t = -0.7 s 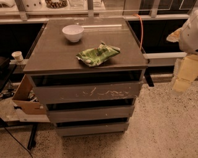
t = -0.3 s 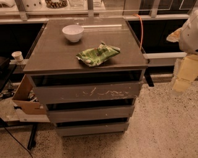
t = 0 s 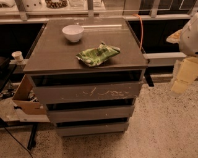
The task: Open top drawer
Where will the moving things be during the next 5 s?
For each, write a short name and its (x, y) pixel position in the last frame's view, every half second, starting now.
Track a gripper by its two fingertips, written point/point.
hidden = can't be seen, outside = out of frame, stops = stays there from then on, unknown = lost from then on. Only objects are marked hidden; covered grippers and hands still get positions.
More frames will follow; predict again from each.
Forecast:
robot gripper with yellow fingers: (167, 40)/(174, 95) (159, 46)/(163, 98) (151, 53)/(152, 103) (142, 62)/(142, 108) (133, 70)/(131, 114) (134, 73)/(131, 116) (133, 74)/(130, 116) (131, 75)/(128, 116) (129, 76)/(126, 114) (125, 77)/(124, 112) (123, 77)/(122, 110)

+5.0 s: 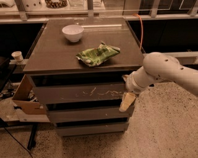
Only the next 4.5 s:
scratched gray drawer: (88, 89) (88, 89) (88, 89) (88, 89) (88, 89) (88, 89) (88, 91) (88, 92) (87, 95) (87, 97)
robot gripper with yellow fingers: (123, 77)/(122, 110) (121, 75)/(120, 108) (119, 76)/(119, 107) (118, 77)/(118, 108) (119, 79)/(119, 109) (121, 80)/(122, 109) (121, 82)/(124, 110) (122, 85)/(127, 111) (122, 89)/(130, 113) (122, 93)/(133, 115)

